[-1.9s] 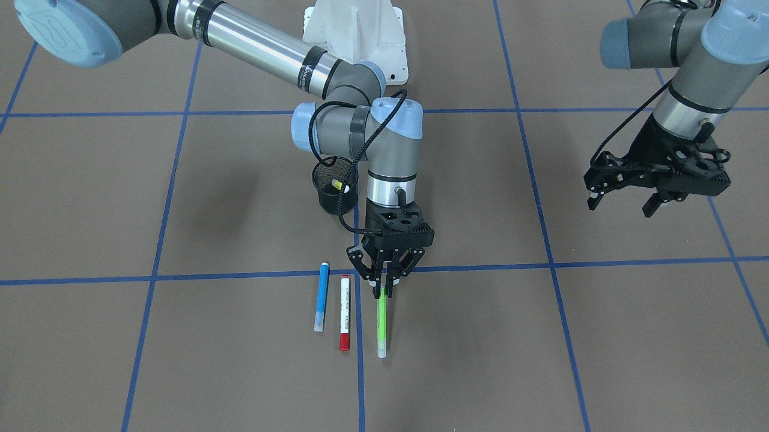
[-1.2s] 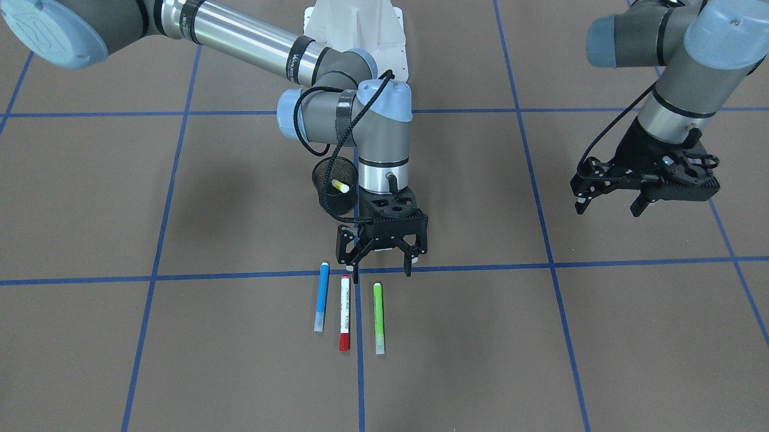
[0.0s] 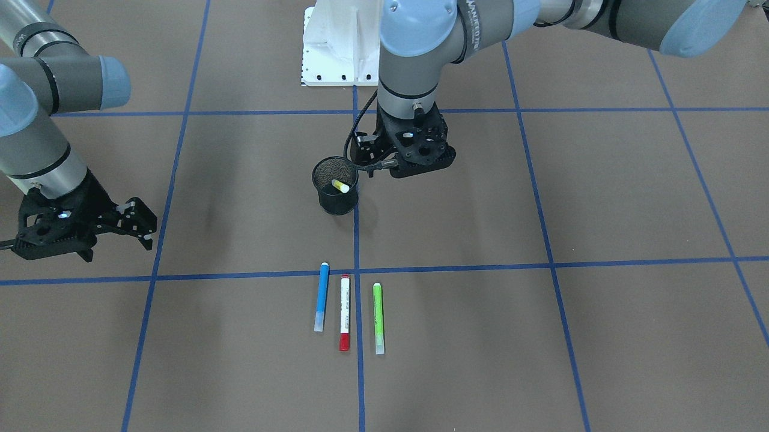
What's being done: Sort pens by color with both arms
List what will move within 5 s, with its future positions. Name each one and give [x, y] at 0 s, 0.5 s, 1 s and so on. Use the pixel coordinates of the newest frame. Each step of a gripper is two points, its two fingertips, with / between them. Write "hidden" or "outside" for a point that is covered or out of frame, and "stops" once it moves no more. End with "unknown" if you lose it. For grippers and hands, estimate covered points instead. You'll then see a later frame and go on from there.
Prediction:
yellow pen: [340, 186] hidden hidden hidden hidden hidden hidden hidden [349, 172] [396, 207] [413, 262]
robot's left gripper: [421, 163]/[373, 173] [377, 174]/[333, 189] [361, 177]/[323, 200] [357, 181]/[326, 199] [358, 183]/[330, 197] [356, 182]/[331, 194] [347, 186]/[339, 190] [343, 172]/[335, 176] [366, 152]/[357, 155] [423, 195]/[412, 195] [430, 240]/[420, 241]
robot's right gripper: [153, 247]/[98, 258] [110, 248]/[56, 257] [102, 247]/[49, 255] [101, 247]/[48, 254] [101, 246]/[48, 254] [101, 246]/[48, 254] [101, 246]/[48, 254] [102, 246]/[49, 254] stops

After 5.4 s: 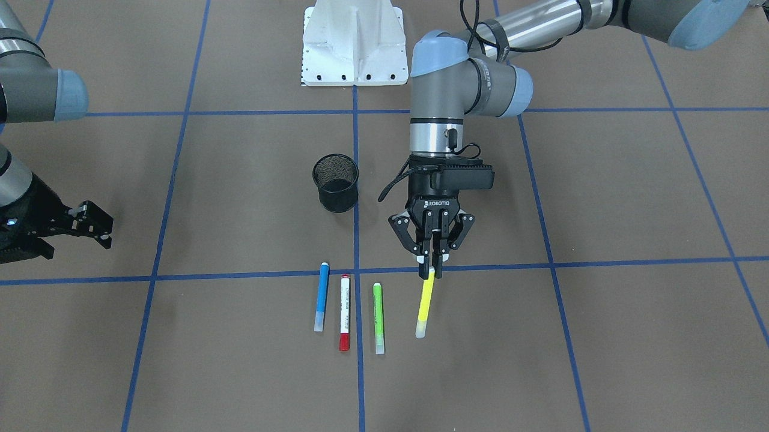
yellow pen: [425, 302] [426, 316] [426, 328] [415, 322] [404, 315] stops
robot's left gripper: [434, 276]/[424, 277] [438, 297]/[429, 299] [432, 305]/[423, 307] [423, 300]/[414, 301] [425, 296]/[404, 298] [428, 280]/[379, 281] [530, 257]/[474, 256] [668, 229]/[611, 222] [740, 194]/[686, 186] outside/[715, 164] outside/[730, 158]
robot's right gripper: [108, 245]/[55, 254] [109, 245]/[55, 255] [109, 245]/[55, 255] [109, 244]/[55, 254] [109, 245]/[55, 254] [107, 246]/[53, 256] [69, 261]/[10, 269] [5, 275]/outside outside outside outside

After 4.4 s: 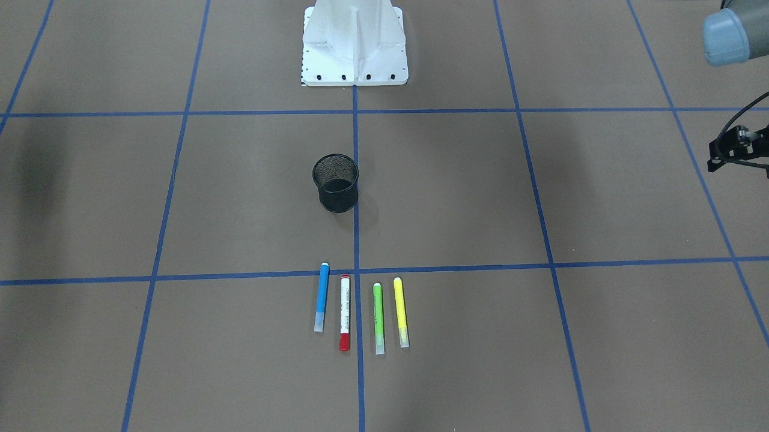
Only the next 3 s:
robot's left gripper: [765, 175]/[711, 168] outside/[725, 156] outside/[750, 159] outside/[763, 151] outside/[766, 144] outside outside

